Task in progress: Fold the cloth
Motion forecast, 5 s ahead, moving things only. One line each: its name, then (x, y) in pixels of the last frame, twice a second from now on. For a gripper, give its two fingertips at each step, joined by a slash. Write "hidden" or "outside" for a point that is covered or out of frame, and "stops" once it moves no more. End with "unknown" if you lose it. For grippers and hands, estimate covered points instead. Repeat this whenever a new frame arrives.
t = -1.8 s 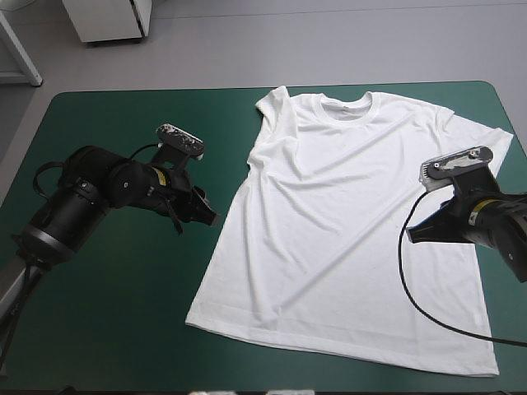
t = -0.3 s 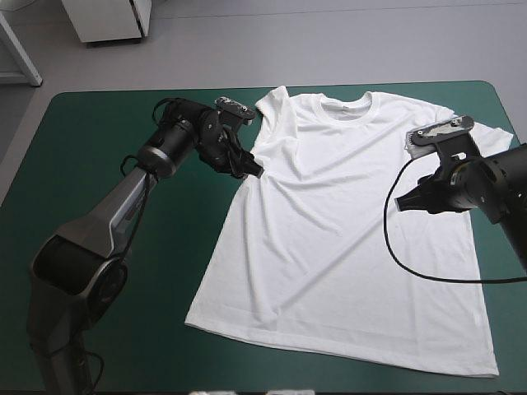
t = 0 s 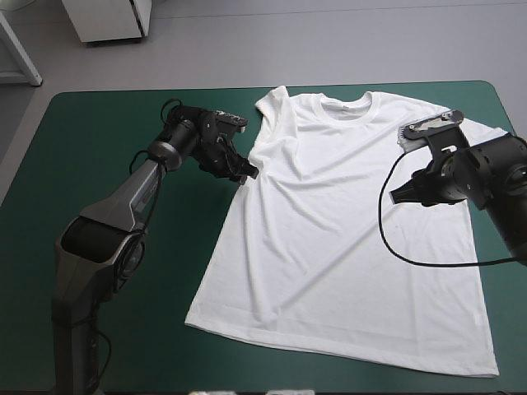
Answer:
white t-shirt: (354, 226) (354, 226) (354, 226) (354, 226) (354, 226) (353, 226) (330, 212) (304, 189) (283, 170) (292, 160) (292, 106)
left gripper: (249, 177)/(240, 184) (257, 184)/(244, 182) (258, 185)/(249, 182) (258, 186)/(253, 184) (260, 187)/(256, 186) (257, 188)/(253, 186) (217, 154)/(213, 153) (167, 114)/(163, 115) (129, 83)/(125, 87) (154, 78)/(150, 81) (172, 48)/(168, 51)
right gripper: (425, 205)/(445, 202) (422, 203)/(445, 200) (438, 203)/(462, 202) (451, 206)/(477, 207) (451, 207)/(474, 212) (453, 207)/(462, 208) (441, 169)/(446, 169) (440, 122)/(445, 123) (442, 80)/(446, 84) (425, 60)/(429, 63) (414, 41)/(418, 44)

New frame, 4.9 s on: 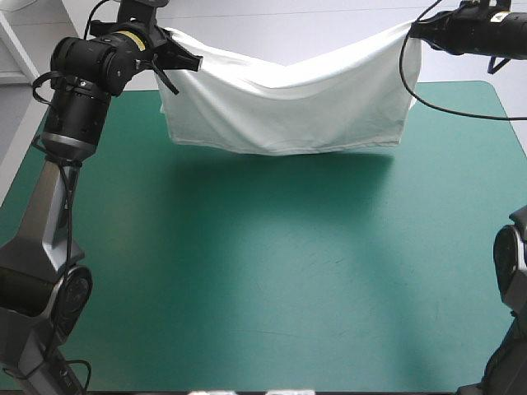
white t-shirt: (292, 99) (291, 138) (291, 178) (290, 217) (291, 225) (291, 230) stops
left gripper: (172, 34)/(168, 37) (170, 107)/(166, 109) (169, 181)/(164, 182) (167, 254)/(162, 253) (167, 261)/(153, 260) (169, 254)/(149, 252) (173, 225)/(152, 225) (176, 197)/(154, 197) (180, 193)/(175, 192) (197, 192)/(191, 191) (195, 191)/(182, 189)
right gripper: (414, 25)/(418, 28) (411, 109)/(416, 111) (408, 193)/(413, 194) (404, 276)/(410, 276) (408, 283)/(423, 282) (408, 279)/(428, 277) (404, 259)/(425, 257) (400, 239)/(422, 238) (398, 239)/(420, 238) (398, 239)/(420, 238) (401, 234)/(422, 233)

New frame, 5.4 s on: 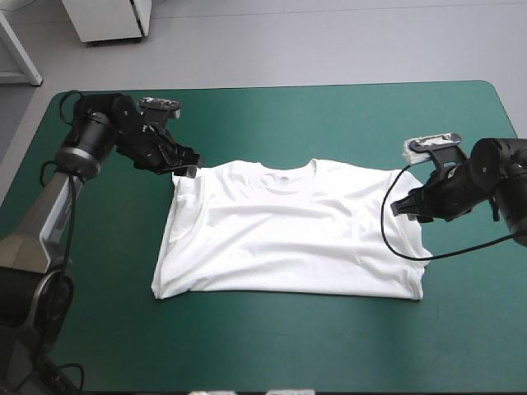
left gripper: (192, 176)/(162, 173) (184, 169)/(159, 170) (176, 161)/(156, 167) (173, 158)/(155, 166) (168, 158)/(152, 167) (162, 157)/(147, 167) (150, 172)/(132, 190) (151, 203)/(131, 218) (160, 236)/(139, 242) (170, 269)/(148, 266) (173, 282)/(154, 277)
right gripper: (410, 219)/(430, 221) (408, 213)/(430, 213) (407, 207)/(431, 206) (406, 204)/(421, 204) (408, 198)/(412, 199) (367, 208)/(372, 207) (372, 205)/(390, 200) (390, 218)/(414, 212) (412, 249)/(437, 244) (435, 280)/(460, 276) (433, 292)/(459, 289)

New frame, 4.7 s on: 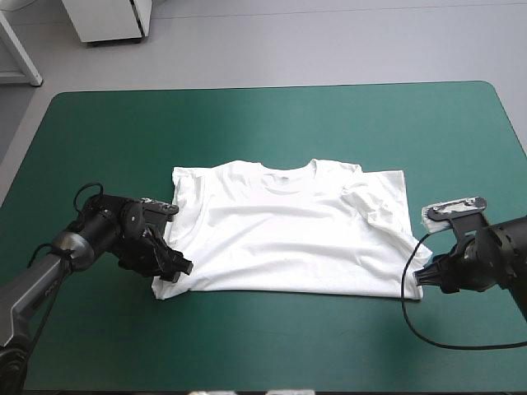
white t-shirt: (289, 231) (289, 231) (289, 231) (289, 231) (288, 235) (288, 237) (289, 228) (290, 216) (291, 207) stops
left gripper: (174, 281)/(152, 275) (172, 282)/(156, 278) (170, 283)/(161, 281) (169, 284)/(164, 282) (167, 288)/(162, 287) (158, 279)/(154, 278) (153, 248)/(149, 247) (165, 221)/(161, 220) (175, 199)/(168, 197) (181, 179)/(160, 179) (217, 185)/(209, 185)
right gripper: (443, 291)/(469, 288) (427, 292)/(453, 290) (412, 293)/(436, 292) (402, 294)/(419, 294) (410, 287)/(416, 288) (426, 269)/(431, 269) (424, 245)/(429, 244) (407, 218)/(412, 218) (390, 197)/(399, 197) (397, 186)/(423, 182) (454, 198)/(484, 200)

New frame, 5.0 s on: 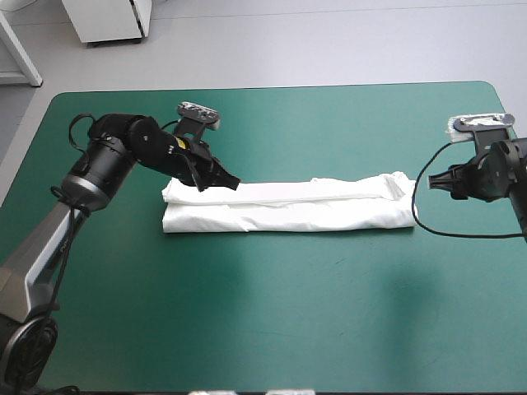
white t-shirt: (291, 206) (291, 206) (291, 206) (291, 206) (289, 206) (285, 205) (282, 200) (282, 191) (277, 189) (258, 188) (240, 194)
left gripper: (216, 184)/(207, 184) (240, 193)/(233, 193) (265, 203)/(259, 201) (289, 211)/(284, 210) (289, 211)/(284, 210) (289, 211)/(284, 210) (289, 211)/(284, 210) (286, 209)/(281, 207) (234, 173)/(229, 173) (141, 125)/(138, 128) (98, 122)/(95, 124)
right gripper: (455, 198)/(485, 200) (436, 200)/(465, 202) (418, 202)/(444, 205) (400, 203)/(424, 207) (390, 206)/(411, 211) (379, 202)/(384, 205) (371, 173)/(376, 176) (372, 150)/(376, 153) (360, 147)/(365, 150) (300, 146)/(305, 150) (231, 168)/(235, 171)

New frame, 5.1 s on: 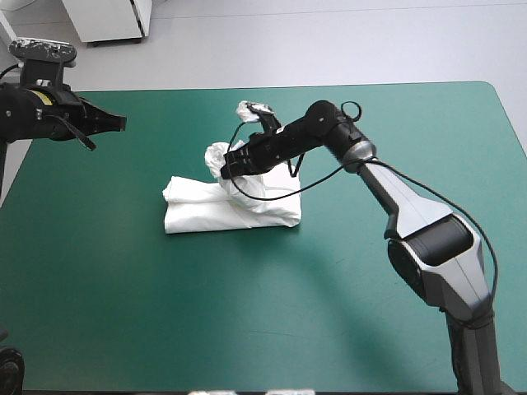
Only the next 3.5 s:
white t-shirt: (238, 196) (233, 200) (232, 202) (232, 202) (227, 204) (244, 204) (358, 199) (430, 195)
left gripper: (95, 122)/(91, 124) (94, 122)/(91, 125) (84, 128)/(81, 130) (81, 137)/(77, 139) (78, 140)/(75, 142) (82, 139)/(78, 142) (88, 140)/(85, 143) (92, 141)/(89, 143)
right gripper: (222, 174)/(226, 177) (206, 192)/(213, 194) (246, 163)/(265, 161) (283, 186)/(303, 187) (277, 201)/(292, 201) (296, 203)/(302, 202) (413, 208)/(418, 208) (486, 211)/(491, 212)

